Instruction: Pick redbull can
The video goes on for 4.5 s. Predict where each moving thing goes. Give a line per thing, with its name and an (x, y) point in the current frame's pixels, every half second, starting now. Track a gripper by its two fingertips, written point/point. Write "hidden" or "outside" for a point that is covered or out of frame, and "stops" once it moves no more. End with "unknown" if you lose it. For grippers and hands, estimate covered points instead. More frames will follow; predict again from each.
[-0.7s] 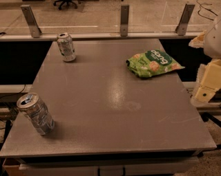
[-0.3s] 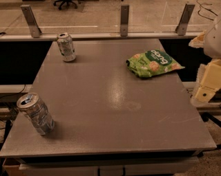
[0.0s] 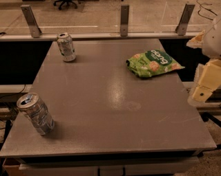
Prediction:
silver and blue Red Bull can: (37, 114) (37, 114) (37, 114) (37, 114) (37, 114) (37, 114) (37, 114) (35, 114) (36, 110) (38, 106)
robot gripper: (192, 102)/(187, 44) (150, 105)/(147, 54) (123, 108)/(120, 59) (103, 110)/(101, 62) (83, 113)/(83, 65) (63, 123)/(62, 74) (45, 133)/(45, 83) (26, 133)/(29, 96) (23, 125)/(30, 97) (25, 118)/(32, 95)

